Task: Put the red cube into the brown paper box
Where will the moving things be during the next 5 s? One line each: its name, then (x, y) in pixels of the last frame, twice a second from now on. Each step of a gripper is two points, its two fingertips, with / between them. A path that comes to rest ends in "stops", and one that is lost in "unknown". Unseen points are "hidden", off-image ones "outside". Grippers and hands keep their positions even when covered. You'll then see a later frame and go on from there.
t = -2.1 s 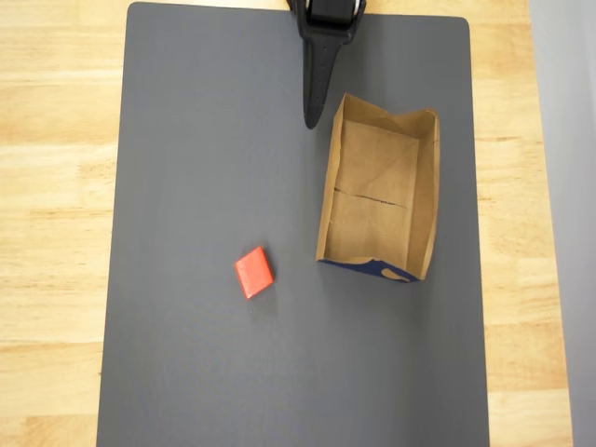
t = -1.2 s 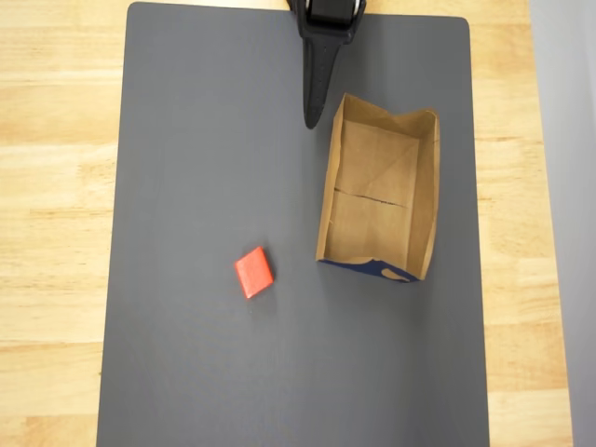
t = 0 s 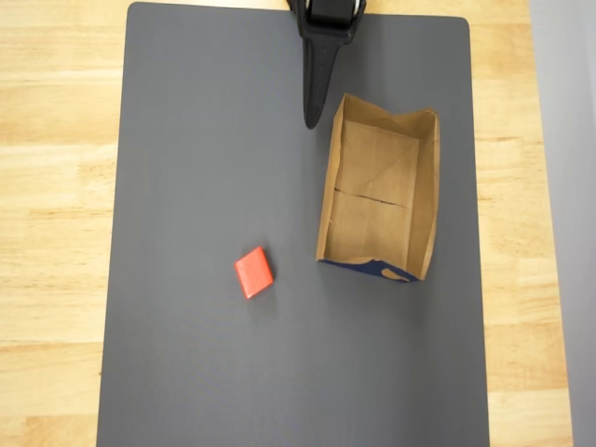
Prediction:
black robot gripper: (310, 128)/(311, 124) (310, 128)/(311, 124) (310, 128)/(311, 124) (310, 128)/(311, 124) (310, 128)/(311, 124) (310, 128)/(311, 124) (311, 128)/(312, 124) (310, 137)/(310, 131) (290, 177)/(289, 162) (270, 217)/(267, 192) (255, 253)/(250, 219)

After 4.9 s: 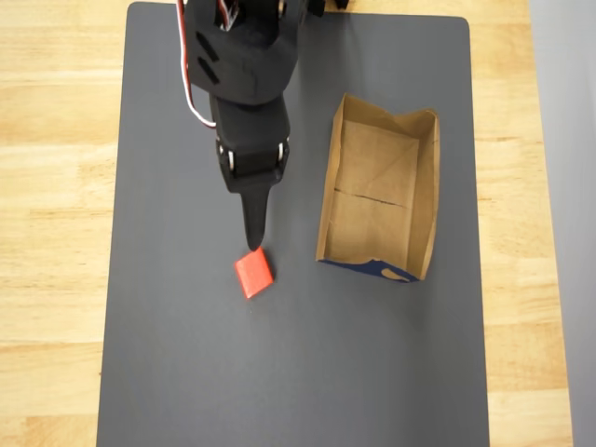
red cube: (254, 273) hidden hidden hidden hidden (236, 280) (320, 231) (371, 189) (378, 189) (401, 217) (401, 217)
black robot gripper: (254, 250)/(250, 217) (257, 265)/(249, 228) (260, 281)/(248, 240) (264, 296)/(247, 251) (259, 287)/(249, 257) (248, 309)/(237, 264) (339, 256)/(316, 210) (392, 210)/(363, 171) (397, 200)/(365, 168) (403, 203)/(364, 171) (361, 197)/(347, 186)

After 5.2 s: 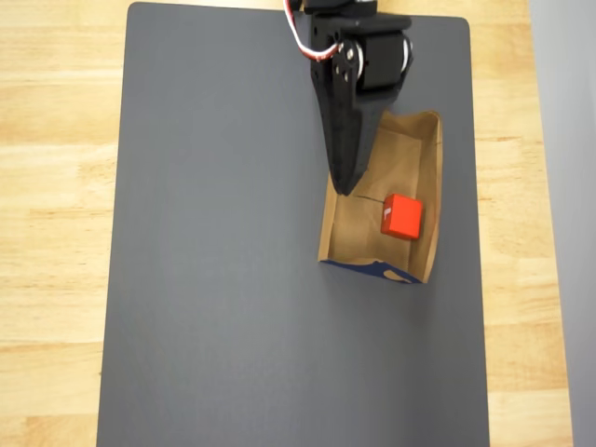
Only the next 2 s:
black robot gripper: (345, 195)/(340, 192) (310, 144)/(309, 141) (309, 138)/(309, 135) (308, 132)/(309, 129) (307, 128)/(308, 124)

